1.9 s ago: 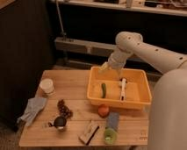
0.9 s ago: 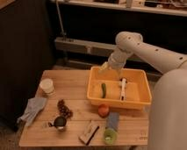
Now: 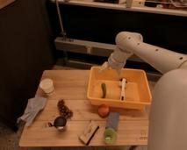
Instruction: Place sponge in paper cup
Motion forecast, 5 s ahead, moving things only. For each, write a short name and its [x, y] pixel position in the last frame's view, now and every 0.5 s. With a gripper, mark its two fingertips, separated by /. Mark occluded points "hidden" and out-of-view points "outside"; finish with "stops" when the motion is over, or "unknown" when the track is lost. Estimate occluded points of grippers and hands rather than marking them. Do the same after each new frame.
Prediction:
robot's right gripper: [99, 73]/[116, 76] [99, 73]/[116, 76] [100, 80]/[118, 83] [101, 98]/[120, 103] [101, 100]/[119, 105] [104, 105]/[122, 111] [106, 112]/[125, 118] [105, 115]/[125, 120] [102, 119]/[122, 122] [102, 118]/[122, 122] [104, 115]/[123, 119]

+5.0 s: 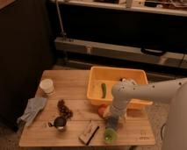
blue sponge: [112, 122] [112, 122] [112, 122] [111, 122] [108, 114] [98, 101] [85, 85] [74, 77] [70, 74] [65, 71] [63, 70]
red-yellow apple: [103, 111] [103, 110] [102, 111] [101, 111] [95, 112] [95, 111] stops
robot's right gripper: [104, 115]/[123, 119] [104, 115]/[123, 119] [106, 118]/[116, 120] [110, 119]/[111, 119] [110, 113]/[112, 113] [100, 98]/[101, 98] [85, 80]/[86, 80] [71, 71]/[72, 71] [71, 71]/[72, 70] [69, 68]/[70, 68] [62, 66]/[63, 65]

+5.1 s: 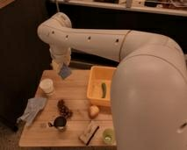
blue sponge: [62, 70] [59, 70] [53, 69] [50, 70] [48, 72] [46, 74] [44, 76] [42, 78] [44, 78] [44, 77] [41, 75]
robot's right gripper: [62, 66]/[63, 65] [60, 66]/[61, 65] [54, 65]/[55, 64] [50, 67]/[50, 66] [48, 68]/[49, 68] [47, 70]/[48, 69] [43, 73]/[44, 72] [42, 75]/[43, 74] [44, 76]/[44, 75] [45, 74]/[46, 73] [43, 71]/[44, 70]

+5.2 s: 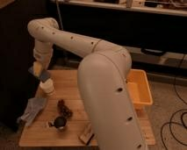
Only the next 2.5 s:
blue sponge: [39, 74] [37, 73] [39, 76] [43, 77] [45, 78] [46, 79]
robot's right gripper: [41, 70]/[42, 69] [39, 71]/[40, 70] [40, 73]/[42, 73] [43, 76]/[45, 75] [47, 76]/[48, 75] [47, 77]/[48, 76]

